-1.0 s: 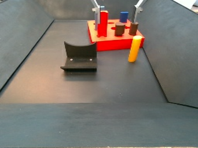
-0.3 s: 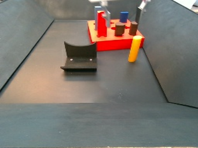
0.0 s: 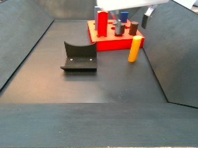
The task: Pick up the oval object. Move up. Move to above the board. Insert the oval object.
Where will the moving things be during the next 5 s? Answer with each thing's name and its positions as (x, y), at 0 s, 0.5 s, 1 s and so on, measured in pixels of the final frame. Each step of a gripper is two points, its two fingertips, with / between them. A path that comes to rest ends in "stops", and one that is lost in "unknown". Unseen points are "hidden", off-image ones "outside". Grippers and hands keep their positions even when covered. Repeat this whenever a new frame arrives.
yellow oval peg: (135, 49) (135, 49) (135, 49) (135, 49) (135, 49) (135, 48) (136, 47) (137, 47) (136, 46) (140, 34) (143, 19)
gripper: (118, 32)/(141, 28) (129, 32)/(149, 29) (130, 37)/(148, 33) (129, 44)/(147, 39) (130, 47)/(147, 41) (130, 51)/(146, 45) (134, 49)/(142, 47) (134, 48)/(142, 46) (134, 48)/(142, 45) (137, 36)/(145, 33) (140, 20)/(149, 18)

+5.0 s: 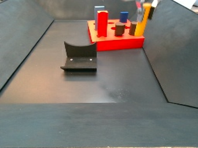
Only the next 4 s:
yellow oval peg: (143, 19) (146, 2) hidden hidden hidden hidden hidden hidden (111, 9)
gripper: (140, 20)/(149, 18) (144, 0)/outside outside outside outside outside outside outside (108, 8)/(115, 8)

